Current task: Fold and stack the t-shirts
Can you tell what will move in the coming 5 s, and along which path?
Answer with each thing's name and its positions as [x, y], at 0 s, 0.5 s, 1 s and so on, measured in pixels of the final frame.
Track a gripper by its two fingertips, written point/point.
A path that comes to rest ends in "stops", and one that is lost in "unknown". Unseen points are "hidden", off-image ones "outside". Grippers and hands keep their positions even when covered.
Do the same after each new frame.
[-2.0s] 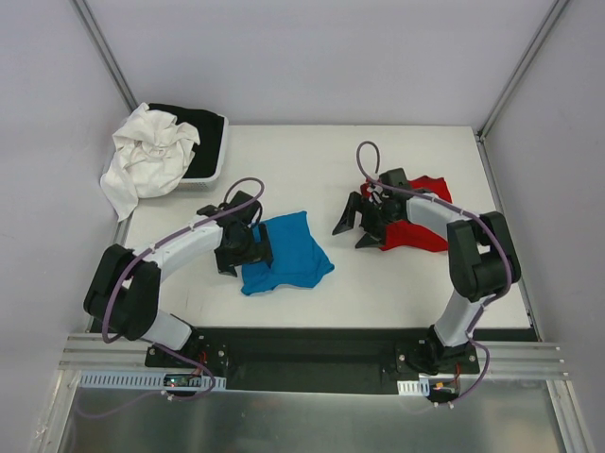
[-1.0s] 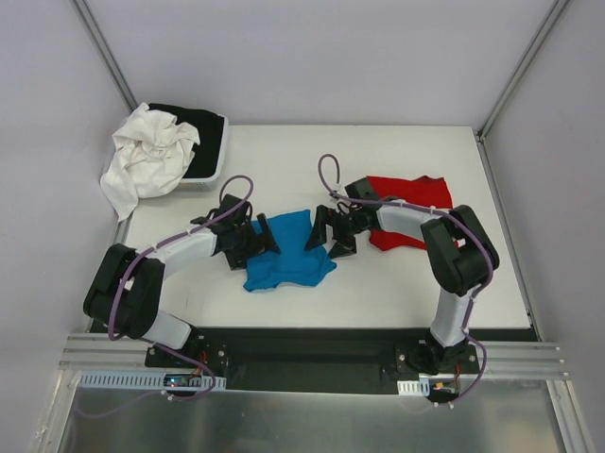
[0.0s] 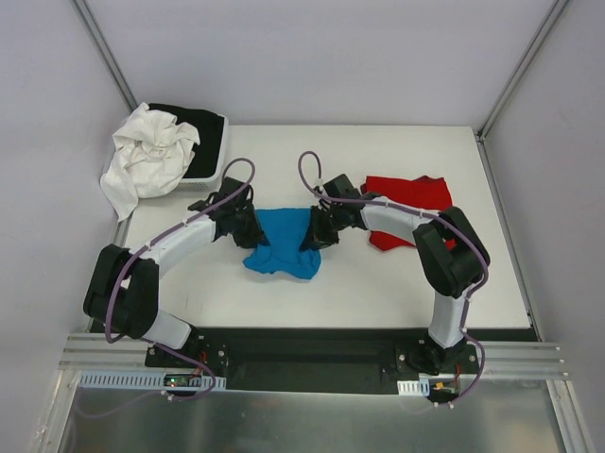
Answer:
blue t-shirt: [284, 243] [295, 230] [321, 222] [345, 214] [363, 209] [383, 206] [396, 205] [400, 209] [402, 217] [406, 222] [410, 227]
robot's left gripper: [266, 243]/[267, 243] [277, 235]/[278, 235] [301, 221]/[303, 221] [323, 208]/[325, 208] [338, 200]/[340, 199] [360, 197]/[362, 197] [376, 194]/[378, 194] [378, 212]/[380, 212] [375, 221]/[377, 220] [388, 202]/[390, 202] [397, 213]/[399, 213]
robot's right gripper: [302, 250]/[303, 250] [313, 231]/[314, 231] [341, 226]/[342, 226] [368, 219]/[369, 220] [386, 215]/[387, 215] [407, 208]/[407, 208] [422, 207]/[423, 208] [427, 213]/[427, 214] [425, 228]/[425, 229] [438, 213]/[438, 214] [446, 221]/[446, 221]

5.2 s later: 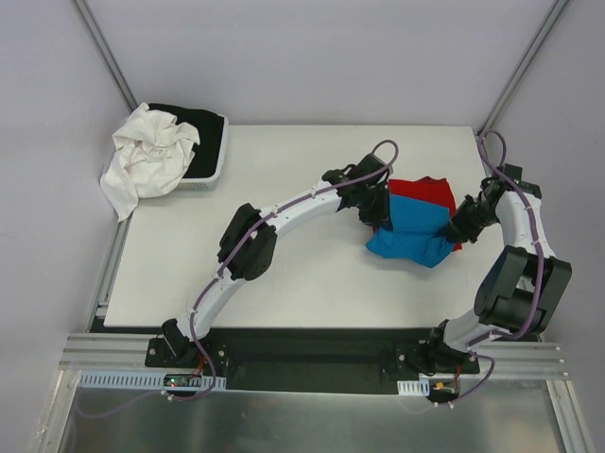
blue t-shirt: [412, 229] [408, 240] [406, 241] [406, 241] [402, 241] [378, 243] [356, 246] [354, 247] [354, 248] stops
red t-shirt: [413, 214] [413, 214] [413, 214] [413, 214] [410, 215] [392, 219] [376, 224] stops
robot's left gripper: [389, 228]/[391, 227] [366, 232]/[396, 232] [361, 200]/[378, 198] [355, 182]/[356, 182] [328, 222]/[329, 222] [322, 217]/[323, 217] [330, 213]/[331, 213] [318, 209]/[332, 207] [324, 218]/[337, 217] [334, 230]/[346, 229] [328, 228]/[341, 228]
robot's right gripper: [437, 236]/[441, 239] [428, 224]/[450, 246] [444, 232]/[444, 232] [456, 204]/[456, 204] [448, 212]/[448, 212] [422, 224]/[422, 224] [397, 237]/[397, 237] [395, 213]/[420, 227] [381, 247]/[406, 261] [365, 253]/[390, 264] [369, 222]/[395, 232]

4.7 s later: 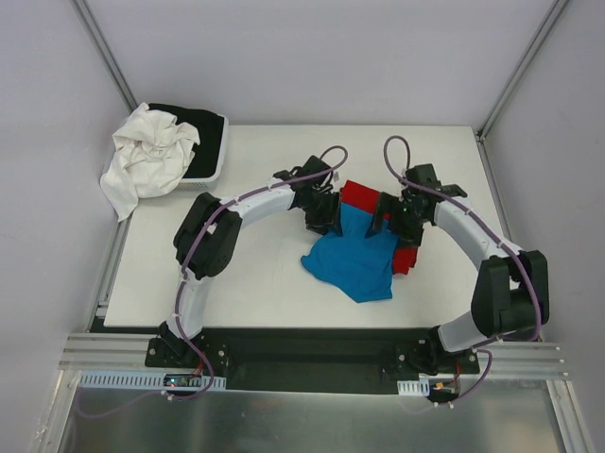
blue t-shirt: [354, 252] [354, 252] [354, 252] [353, 250] [352, 247] [353, 247] [353, 247] [353, 248] [353, 248] [356, 244] [362, 238]
robot's left gripper: [330, 234]/[342, 234] [327, 227]/[340, 227] [326, 227]/[338, 227] [330, 227]/[342, 226] [334, 219]/[346, 218] [337, 217]/[349, 216] [335, 225]/[347, 224] [334, 224]/[346, 223] [337, 224]/[348, 223] [336, 222]/[348, 221] [342, 195]/[355, 195]
robot's right gripper: [368, 236]/[393, 246] [369, 232]/[395, 242] [373, 242]/[399, 251] [368, 240]/[391, 248] [374, 235]/[379, 237] [381, 232]/[381, 232] [385, 228]/[403, 234] [385, 220]/[402, 227] [375, 232]/[385, 235] [380, 227]/[381, 228] [387, 220]/[387, 220]

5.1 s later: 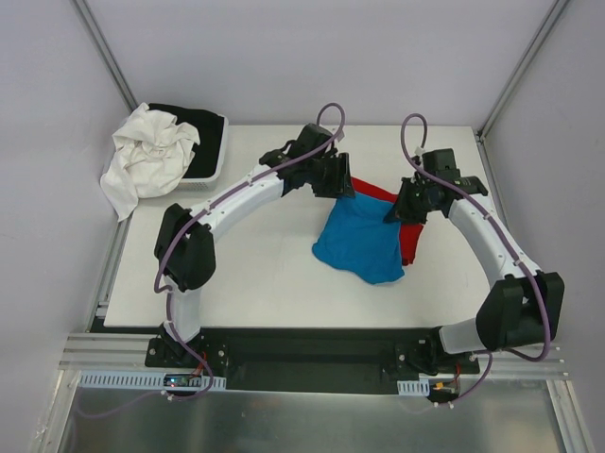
blue t-shirt: [363, 237] [365, 238] [366, 239] [366, 238] [366, 231] [367, 226] [372, 220] [374, 221] [373, 224] [376, 223] [380, 220]
robot's left gripper: [343, 195]/[355, 195] [333, 209]/[355, 209] [326, 221]/[352, 223] [358, 204]/[360, 204] [356, 198]/[357, 198] [358, 186]/[359, 186] [363, 185]/[364, 185] [357, 183]/[358, 183] [356, 194]/[357, 194] [358, 197]/[359, 197] [332, 193]/[357, 189]
robot's right gripper: [387, 220]/[388, 221] [390, 223]/[390, 224] [389, 224]/[390, 224] [389, 223]/[390, 223] [390, 221]/[391, 222] [395, 211]/[395, 211] [402, 207]/[403, 207] [400, 199]/[401, 199] [400, 207]/[401, 207] [404, 212]/[405, 212] [406, 204]/[427, 216]

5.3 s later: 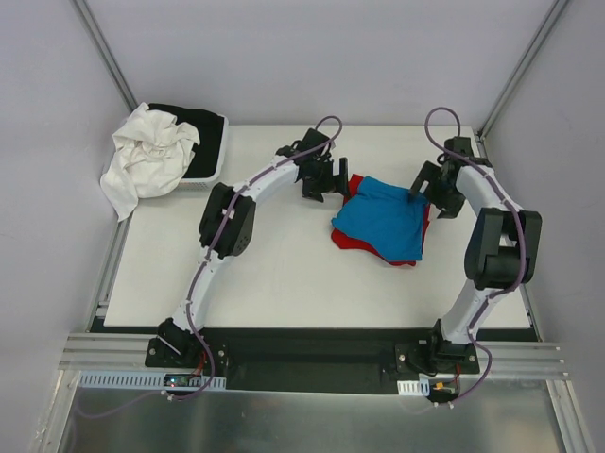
blue t-shirt: [383, 218] [383, 218] [380, 218] [382, 218] [379, 223] [381, 230] [381, 230] [381, 230] [381, 230] [378, 234] [386, 240]
red t-shirt: [382, 221] [382, 221] [381, 221] [381, 221] [378, 225] [379, 231] [379, 231] [379, 231] [379, 231] [378, 233] [383, 238]
robot's left gripper: [325, 199]/[351, 196] [318, 196]/[347, 196] [306, 213]/[336, 214] [301, 209]/[331, 210] [294, 224]/[324, 226] [296, 224]/[325, 226] [297, 223]/[326, 226] [302, 223]/[322, 225] [361, 205]/[362, 205] [360, 232]/[361, 232] [363, 234]/[363, 234]
robot's right gripper: [412, 201]/[438, 215] [402, 216]/[402, 216] [386, 236]/[386, 236] [382, 190]/[382, 190] [363, 225]/[363, 225] [376, 235]/[376, 235] [370, 219]/[370, 219] [385, 230]/[385, 230] [400, 220]/[400, 220] [393, 251]/[393, 251] [389, 253]/[389, 253]

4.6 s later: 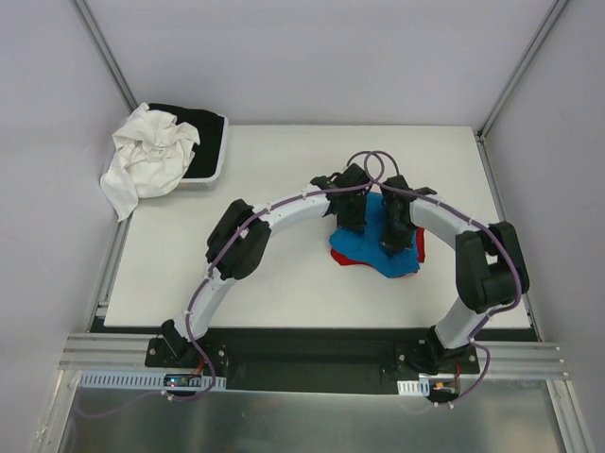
blue t-shirt: [377, 235] [387, 241] [398, 247] [398, 250] [393, 251] [393, 251] [395, 247] [396, 243] [396, 240] [395, 237] [396, 229]
red t-shirt: [378, 233] [384, 239] [391, 244] [391, 247] [389, 247] [389, 247] [391, 244] [392, 239] [390, 237] [390, 233] [390, 226]
robot's left gripper: [360, 232]/[361, 232] [364, 234]/[365, 234] [386, 255]/[387, 255] [364, 243]/[369, 244] [314, 222]/[321, 222] [300, 238]/[307, 238] [293, 233]/[300, 233] [291, 235]/[298, 236] [291, 236]/[297, 237] stops
robot's right gripper: [390, 254]/[390, 254] [390, 253]/[390, 253] [414, 256]/[414, 256] [417, 241]/[417, 241] [377, 236]/[377, 236] [376, 243]/[376, 243] [379, 239]/[379, 239] [380, 236]/[380, 236] [377, 232]/[377, 232] [378, 229]/[378, 229] [385, 216]/[385, 216]

